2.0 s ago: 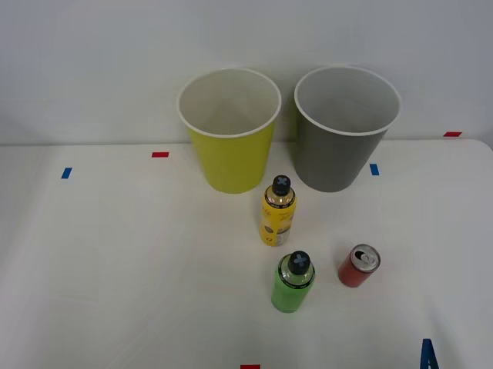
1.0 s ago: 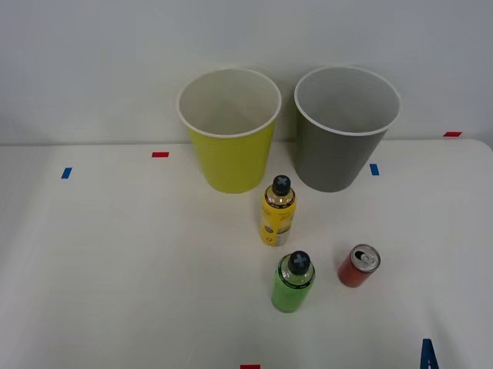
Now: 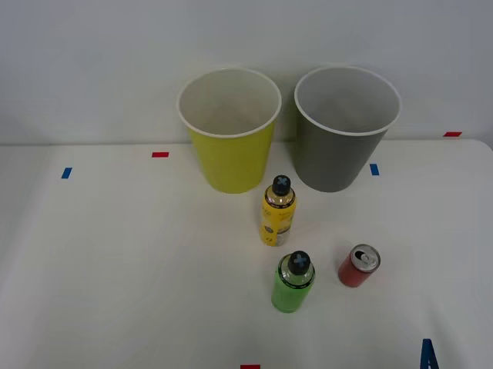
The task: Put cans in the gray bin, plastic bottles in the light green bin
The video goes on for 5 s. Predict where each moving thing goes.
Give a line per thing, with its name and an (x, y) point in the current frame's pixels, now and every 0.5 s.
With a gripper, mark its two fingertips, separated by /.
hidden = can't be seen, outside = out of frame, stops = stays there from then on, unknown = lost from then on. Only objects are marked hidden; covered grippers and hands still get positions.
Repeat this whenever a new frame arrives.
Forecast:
robot's right gripper: (431, 347)/outside (431, 347)/outside (427, 349)/outside (416, 351)/(483, 341) (405, 346)/(468, 334) (386, 336)/(444, 324) (360, 307)/(413, 294) (339, 281)/(389, 269) (327, 264)/(375, 253) (329, 263)/(377, 251) (329, 259)/(377, 248)

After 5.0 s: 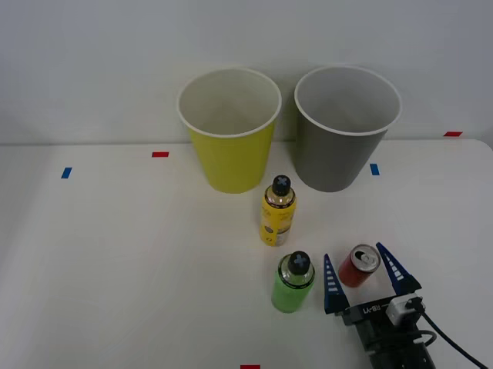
red soda can: (359, 266) (359, 266) (359, 266) (358, 264) (358, 263) (368, 260) (383, 227) (381, 149) (379, 77) (370, 52) (359, 50)
robot's right gripper: (329, 259)/(377, 248) (323, 252)/(371, 242) (323, 251)/(371, 242) (338, 249)/(365, 244) (352, 247)/(354, 247) (365, 249)/(367, 249) (380, 212)/(382, 212) (393, 124)/(395, 124) (381, 51)/(383, 51) (373, 27)/(375, 28) (357, 25)/(359, 25)

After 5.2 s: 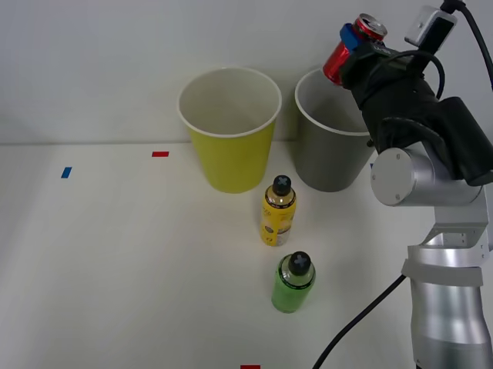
red soda can: (354, 50) (351, 59) (349, 88) (347, 118) (345, 145) stops
robot's right gripper: (356, 29)/(358, 30) (351, 41)/(353, 42) (345, 37)/(365, 41) (330, 32)/(379, 43) (331, 30)/(379, 41) (337, 25)/(385, 37) (376, 33)/(425, 49) (407, 103)/(461, 114) (414, 172)/(475, 177) (425, 235)/(491, 240) (425, 264)/(491, 275)

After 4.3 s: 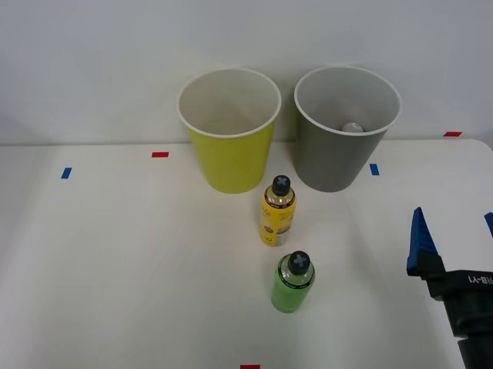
robot's right gripper: (422, 214)/(487, 220) (425, 259)/(491, 268) (421, 265)/(486, 280) (413, 268)/(473, 282) (410, 291)/(464, 303) (392, 299)/(443, 304) (399, 303)/(449, 302) (414, 319)/(471, 320) (418, 323)/(468, 325) (422, 319)/(480, 321) (420, 321)/(481, 322)

